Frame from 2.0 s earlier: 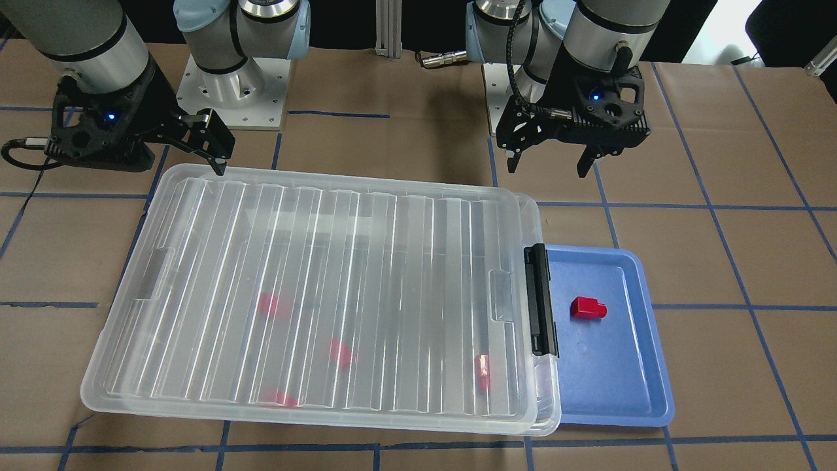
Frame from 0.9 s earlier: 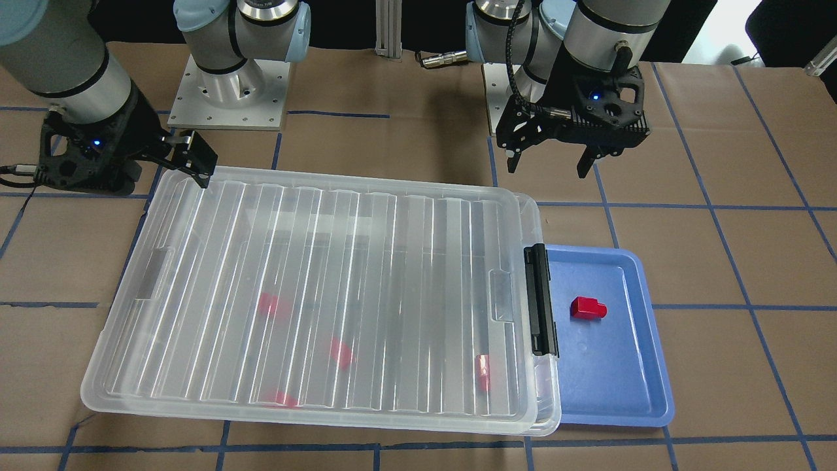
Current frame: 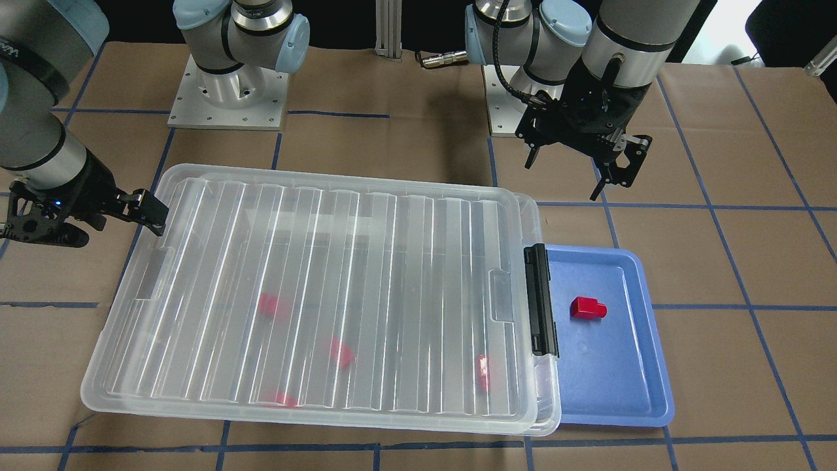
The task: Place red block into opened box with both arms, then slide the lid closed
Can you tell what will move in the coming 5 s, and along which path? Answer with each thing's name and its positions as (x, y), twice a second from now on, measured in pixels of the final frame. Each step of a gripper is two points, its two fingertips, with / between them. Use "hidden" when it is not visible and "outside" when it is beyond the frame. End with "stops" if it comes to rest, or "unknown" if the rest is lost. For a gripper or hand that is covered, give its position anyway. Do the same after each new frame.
clear plastic lid: (326, 294) (309, 293) (256, 290) (216, 288) (205, 287) (197, 287) stops
robot's left gripper: (588, 195)/(529, 167) (607, 207)/(565, 164) (651, 216)/(622, 167) (708, 216)/(673, 167) (693, 242)/(665, 192) (663, 289)/(651, 238) (629, 318)/(622, 270) (602, 322)/(597, 277) (592, 327)/(588, 284) (584, 319)/(583, 296) (599, 315)/(598, 297)
robot's right gripper: (160, 229)/(105, 224) (149, 235)/(92, 231) (93, 237)/(32, 234) (39, 225)/outside outside (4, 194)/outside (125, 176)/(56, 159) (195, 171)/(129, 155) (208, 169)/(142, 154) stops

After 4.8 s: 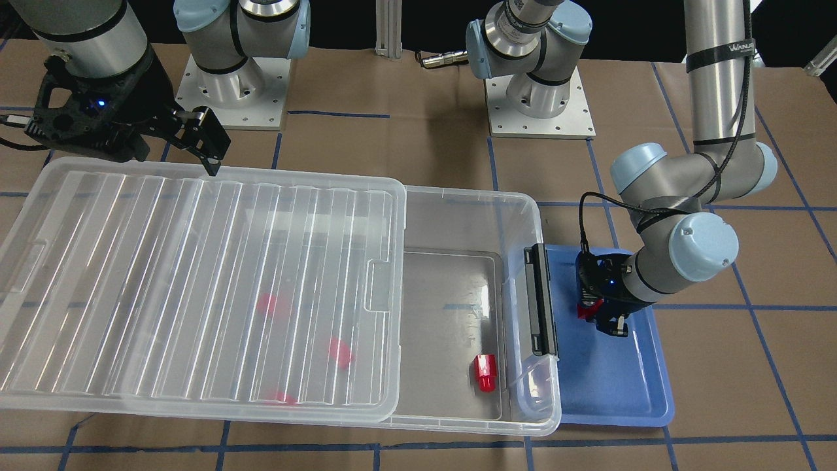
red block: (591, 309) (596, 280) (576, 258) (500, 255) (475, 279) (464, 295) (460, 303) (457, 311) stops
robot's left gripper: (589, 318)/(588, 301) (608, 297)/(605, 279) (577, 269)/(573, 250) (503, 268)/(499, 248) (472, 290)/(469, 271) (456, 312)/(455, 294) (452, 323)/(451, 303) (457, 331)/(453, 285) (471, 292)/(465, 242) (489, 244)/(480, 189) (525, 217)/(500, 165)
robot's right gripper: (213, 170)/(148, 156) (213, 170)/(148, 157) (214, 171)/(149, 157) (214, 171)/(149, 157) (214, 171)/(149, 158) (215, 172)/(151, 159) (215, 172)/(151, 159) (215, 172)/(151, 159) (210, 173)/(145, 160) (130, 178)/(63, 171) (24, 192)/outside

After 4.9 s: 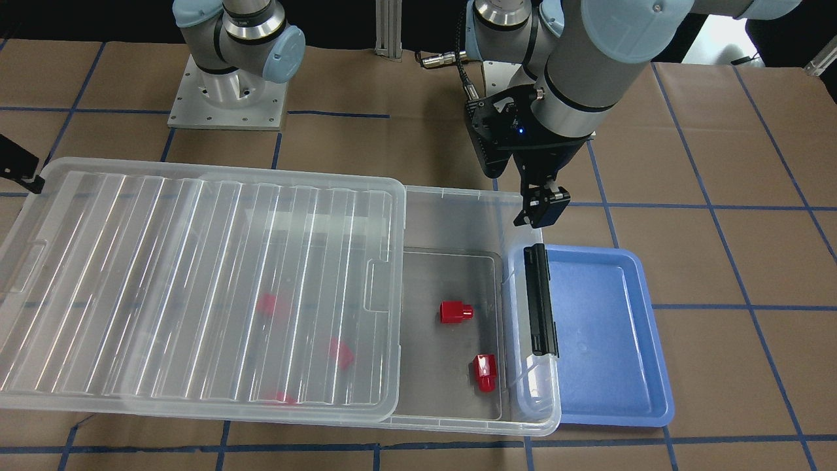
clear plastic lid: (197, 287) (197, 287) (197, 287) (209, 287) (233, 289) (263, 291) (290, 292) (315, 294) (327, 294) stops
robot's left gripper: (519, 222)/(498, 168) (554, 203)/(505, 163) (580, 190)/(514, 176) (586, 184)/(520, 179) (591, 186)/(525, 182) stops
robot's right gripper: (37, 188)/outside outside outside (24, 234)/outside (50, 230)/outside (85, 232)/(30, 234) (125, 234)/(69, 238) (140, 231)/(83, 235) (131, 216)/(69, 215) (164, 187)/(99, 177) (207, 180)/(143, 168)

